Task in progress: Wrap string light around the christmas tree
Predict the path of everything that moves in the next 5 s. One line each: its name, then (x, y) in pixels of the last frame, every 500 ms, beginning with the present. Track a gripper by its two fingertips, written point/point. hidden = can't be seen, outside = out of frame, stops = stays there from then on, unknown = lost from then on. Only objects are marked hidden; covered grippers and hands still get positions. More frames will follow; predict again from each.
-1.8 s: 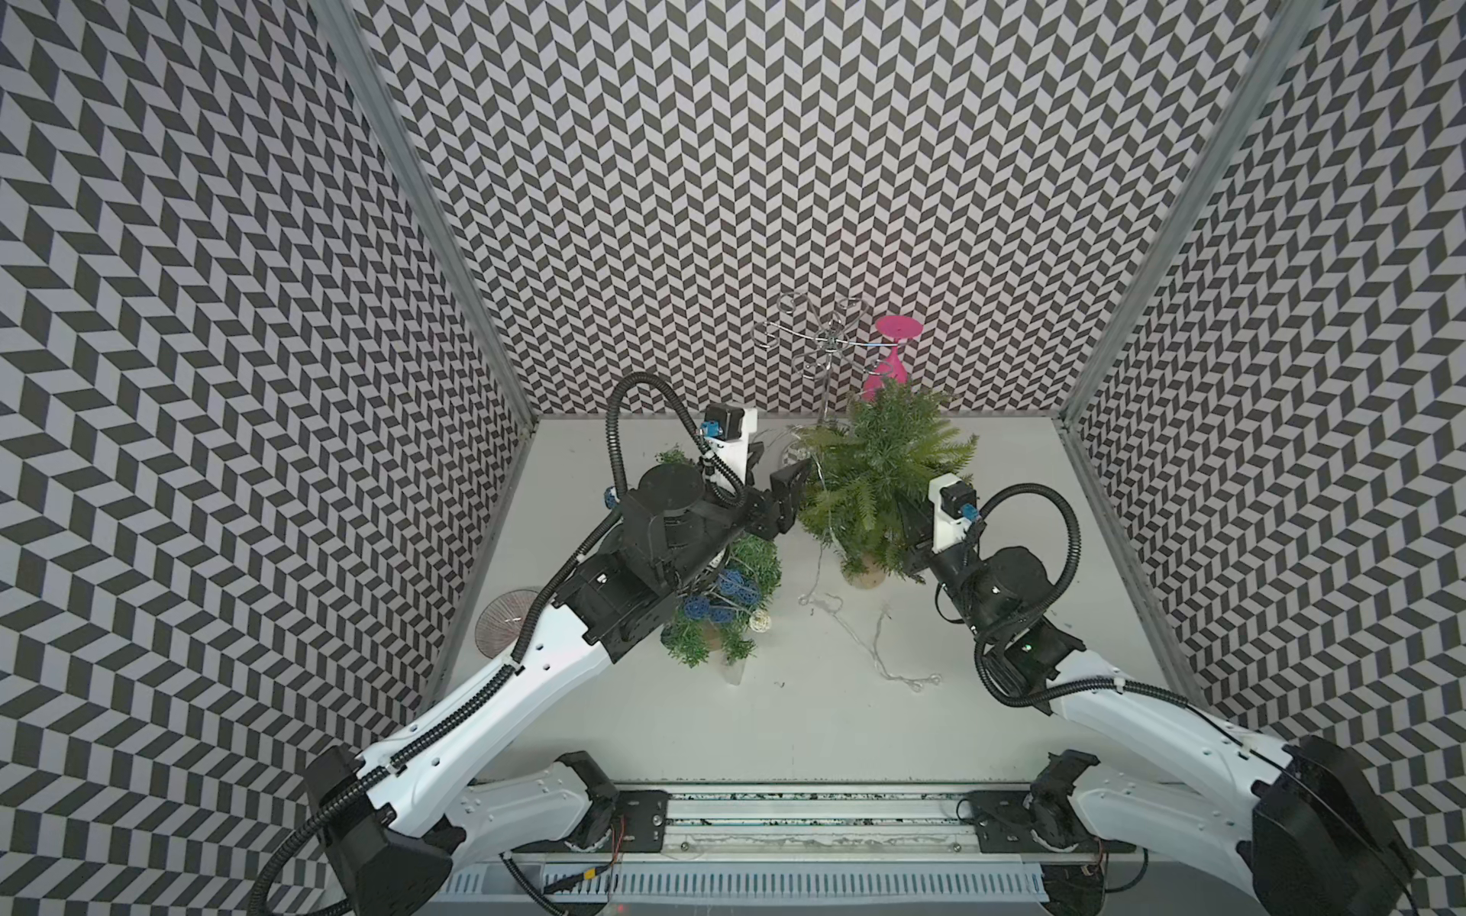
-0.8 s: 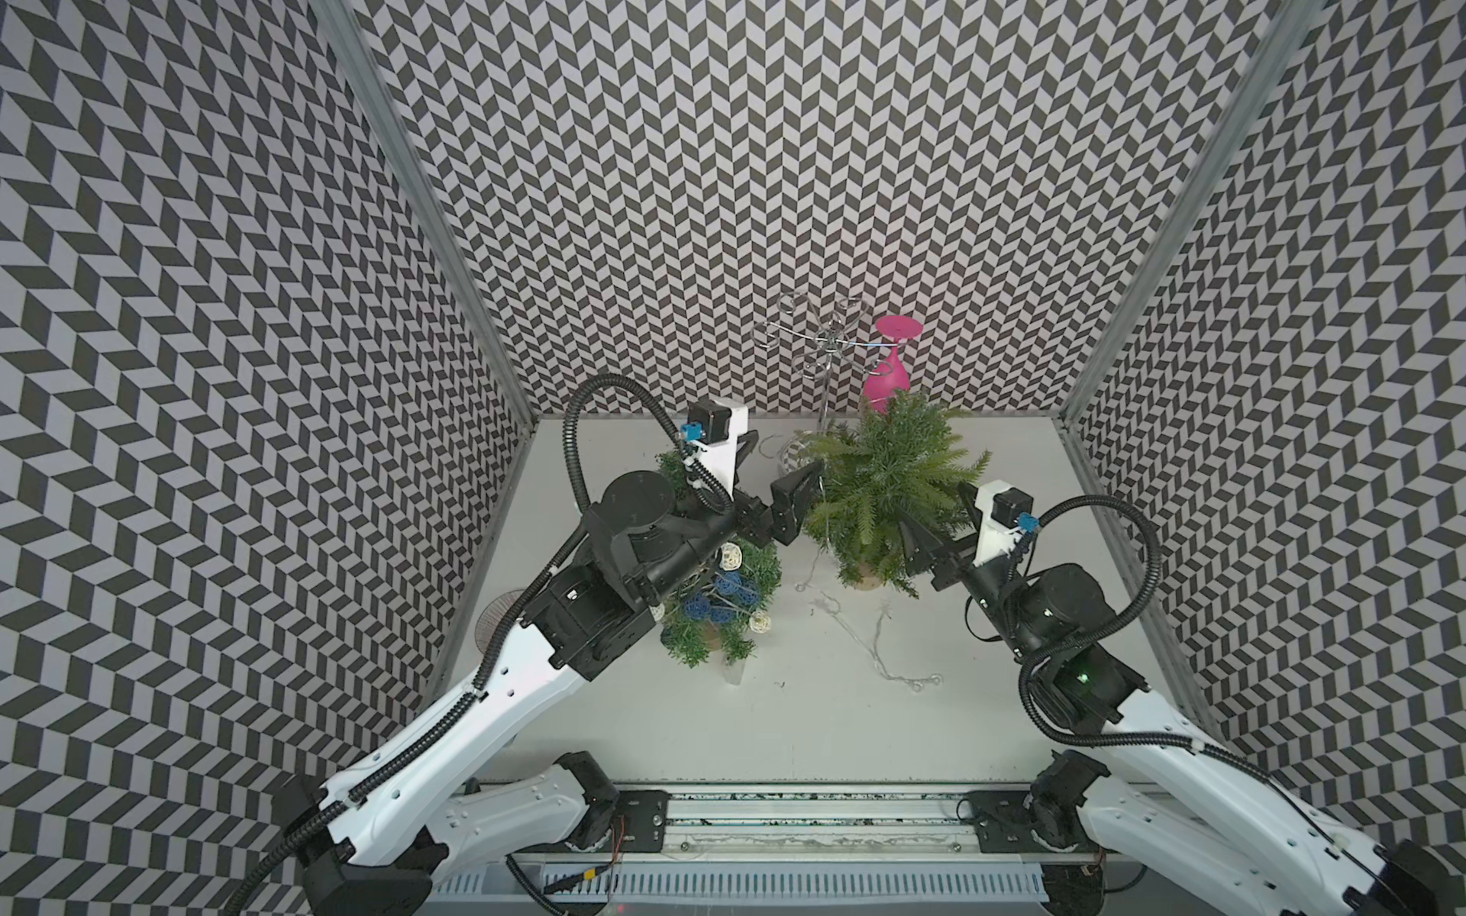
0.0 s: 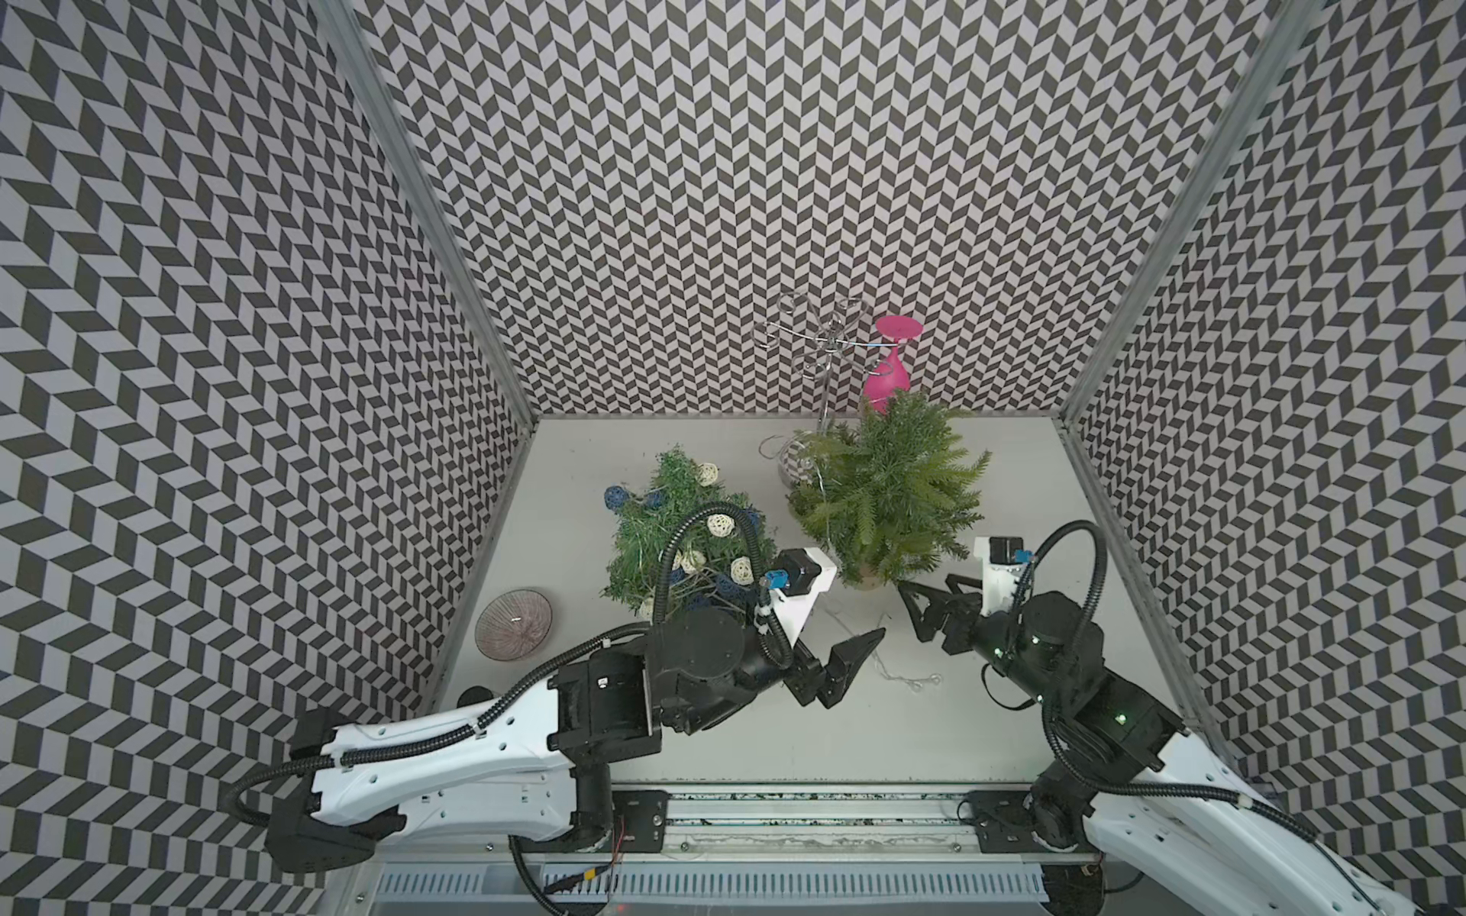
clear string light: (852, 595) (852, 595) (852, 595) (852, 595) (852, 595) (855, 594) (861, 590) (884, 572) (906, 554) (928, 534) (930, 515)
left gripper: (884, 630)/(836, 582) (898, 673)/(861, 627) (901, 666)/(862, 621) (904, 658)/(863, 614) (907, 650)/(864, 607) (905, 648)/(864, 607) (903, 643)/(864, 604) (906, 629)/(865, 591) (896, 610)/(858, 577) (878, 588)/(846, 562) (867, 577)/(838, 555)
right gripper: (896, 582)/(948, 575) (873, 655)/(889, 650) (888, 638)/(905, 635) (903, 621)/(921, 620) (919, 605)/(937, 605) (903, 630)/(917, 626) (901, 640)/(910, 634) (951, 590)/(959, 585) (995, 539)/(1004, 535) (1035, 488)/(1046, 483) (1042, 431)/(1053, 426)

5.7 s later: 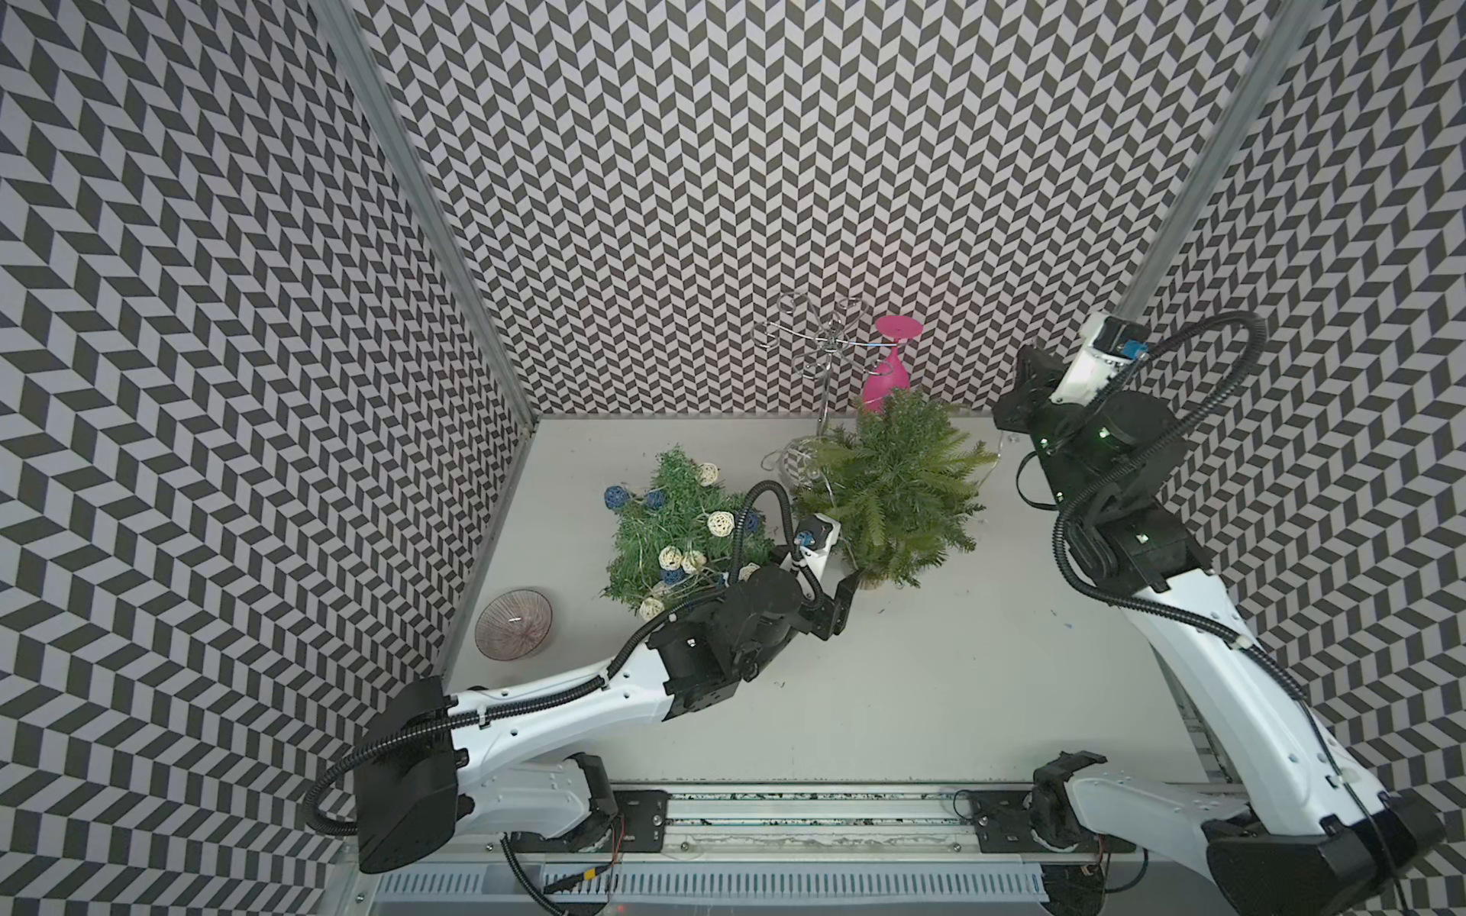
clear string light: (914, 488) (897, 477) stops
left gripper: (859, 572)/(834, 552) (863, 568)/(836, 548) (876, 536)/(836, 507) (894, 403)/(866, 382) (889, 396)/(860, 378) (901, 384)/(870, 365) (911, 383)/(883, 366) (909, 375)/(885, 360) (911, 397)/(885, 374) (923, 405)/(905, 382) (907, 378)/(898, 366)
right gripper: (1022, 350)/(1031, 346) (955, 348)/(962, 344) (931, 348)/(936, 343) (911, 372)/(915, 367) (922, 378)/(927, 371) (915, 385)/(919, 379) (912, 395)/(917, 388) (917, 398)/(922, 391) (924, 391)/(929, 384) (914, 401)/(919, 394) (921, 405)/(925, 398)

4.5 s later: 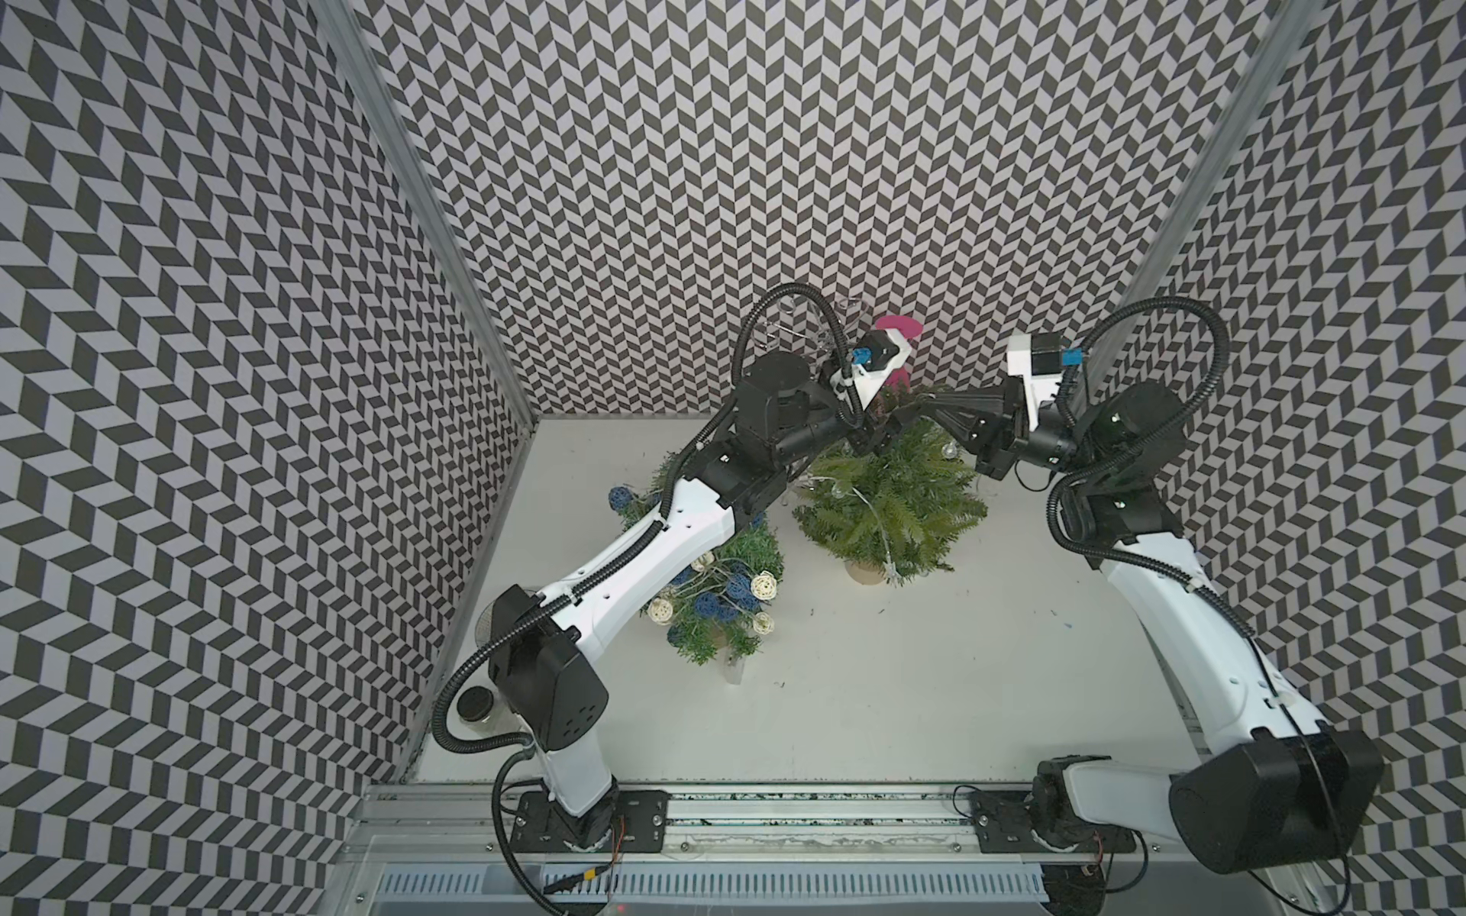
clear string light: (891, 472) (893, 472) (898, 467) (902, 465) (919, 462) (931, 468) (930, 461) (910, 458) stops
left gripper: (923, 405)/(905, 382) (907, 378)/(898, 366) (916, 348)/(902, 343) (937, 341)/(923, 339) (963, 397)/(941, 381) (946, 406)/(927, 395) (926, 428)/(910, 412) (927, 444)/(909, 419) (919, 415)/(897, 392) (930, 409)/(905, 384) (961, 437)/(935, 404)
right gripper: (914, 401)/(919, 394) (921, 405)/(925, 398) (951, 392)/(957, 385) (976, 382)/(983, 378) (1004, 330)/(1013, 325) (1035, 354)/(1045, 349) (1026, 320)/(1035, 314) (975, 310)/(982, 303) (947, 315)/(954, 309) stops

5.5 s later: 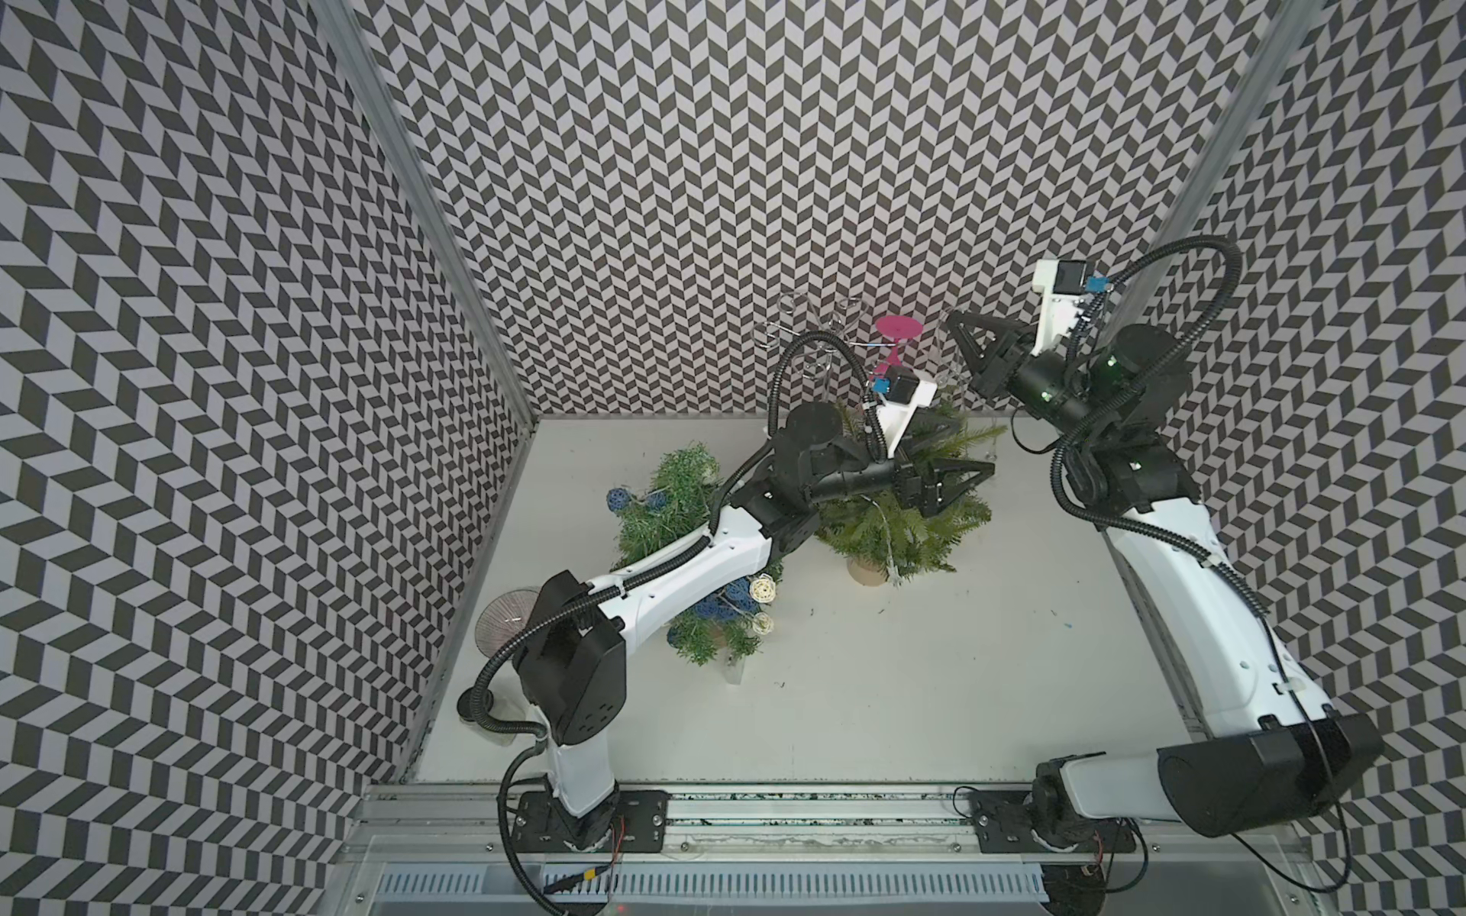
left gripper: (994, 467)/(967, 426) (977, 445)/(936, 405) (927, 399)/(892, 376) (913, 392)/(883, 363) (921, 410)/(891, 362) (919, 397)/(904, 378) (912, 384)/(906, 379) (905, 376)/(903, 371) (908, 376)/(905, 371) (909, 375)/(907, 370) (912, 386)/(893, 360)
right gripper: (948, 318)/(955, 311) (935, 333)/(941, 327) (929, 355)/(936, 348) (920, 376)/(926, 369) (909, 394)/(914, 387) (904, 409)/(914, 384) (932, 416)/(962, 389) (963, 418)/(1009, 399) (952, 413)/(979, 398) (965, 384)/(983, 372) (988, 347)/(996, 342)

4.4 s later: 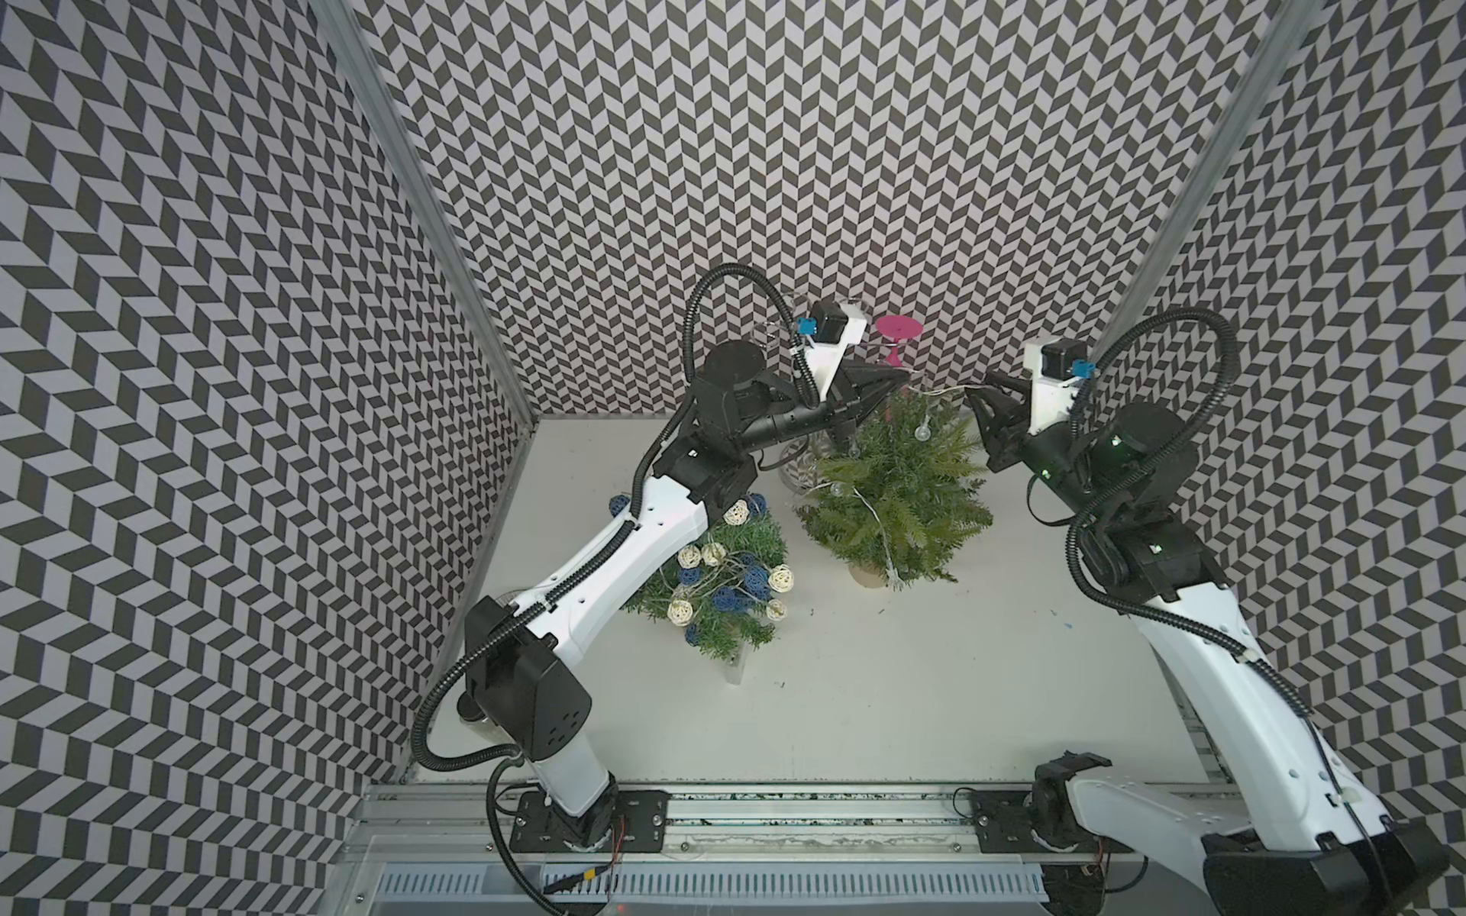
clear string light: (886, 460) (891, 457) (904, 446) (905, 438) (877, 447) (849, 465) (848, 482) (856, 476) stops
left gripper: (909, 376)/(907, 371) (911, 380)/(899, 364) (902, 396)/(865, 353) (882, 411)/(836, 360) (877, 457)/(834, 409) (857, 513)/(818, 470) (840, 537)/(813, 489) (840, 542)/(813, 494) (846, 540)/(816, 496) (842, 550)/(807, 497) (825, 575)/(787, 510)
right gripper: (962, 389)/(987, 373) (980, 359)/(987, 355) (1012, 307)/(1022, 302) (1007, 279)/(1017, 273) (920, 306)/(928, 299) (838, 350)/(845, 343) (825, 410)/(832, 404) (864, 439)/(871, 433) (887, 461)/(894, 454) (901, 488)/(923, 476) (899, 530)/(933, 509)

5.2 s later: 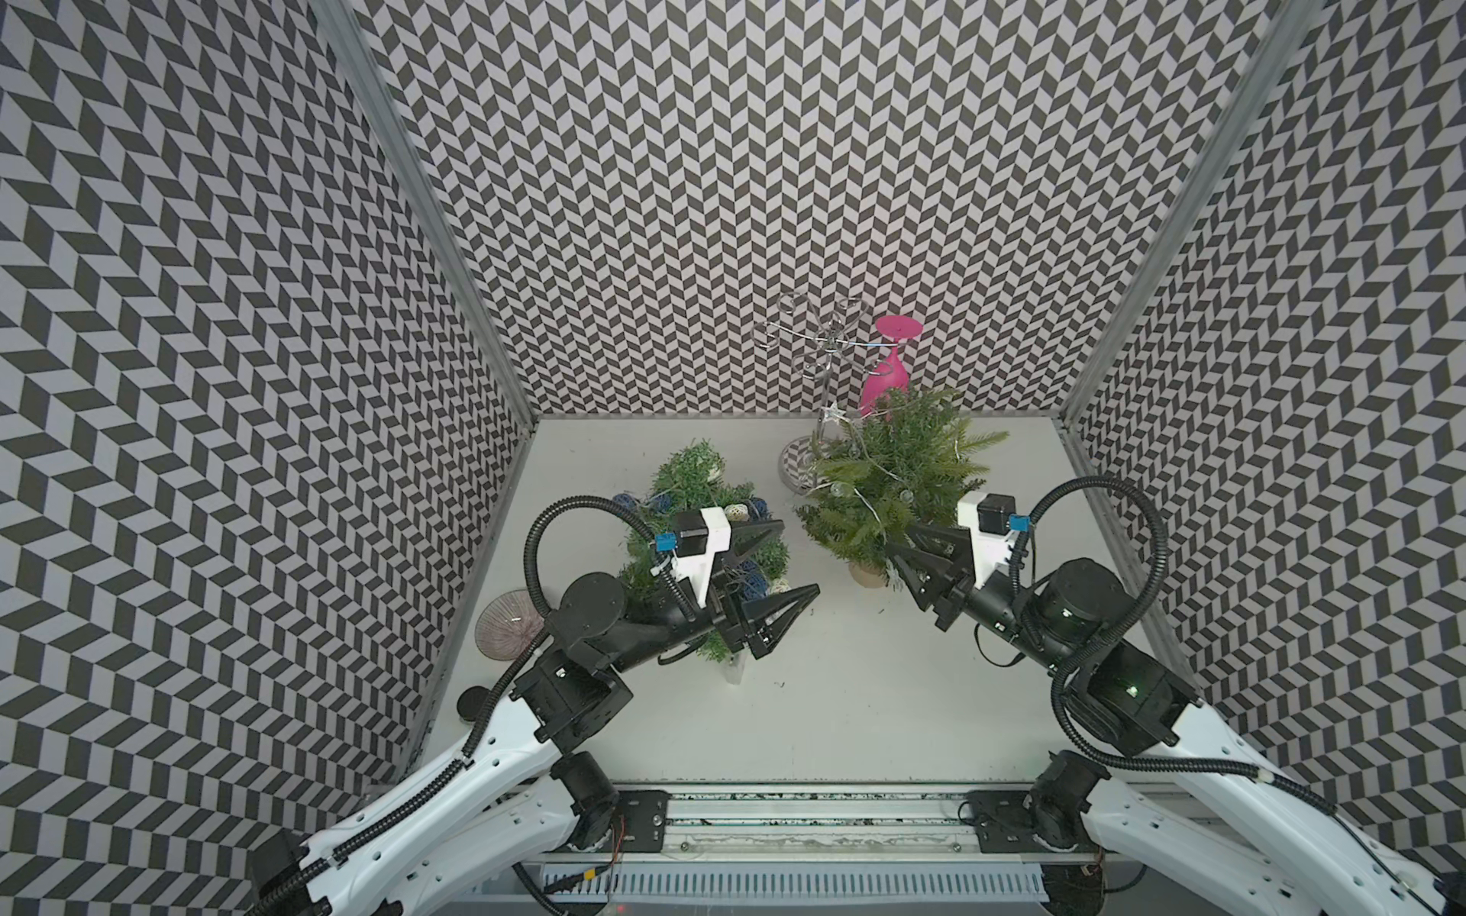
left gripper: (820, 589)/(783, 524) (829, 598)/(794, 532) (835, 602)/(803, 538) (834, 602)/(800, 536) (834, 599)/(799, 534) (836, 595)/(799, 532) (838, 592)/(799, 531) (839, 585)/(797, 524) (840, 579)/(794, 516) (783, 492)/(718, 439) (667, 327)/(568, 295)
right gripper: (886, 550)/(909, 529) (883, 571)/(912, 554) (875, 582)/(906, 569) (880, 571)/(893, 563) (898, 557)/(908, 550) (885, 555)/(893, 548) (865, 555)/(872, 548) (866, 560)/(888, 540) (869, 566)/(909, 532) (922, 482)/(983, 456) (1026, 305)/(1109, 316)

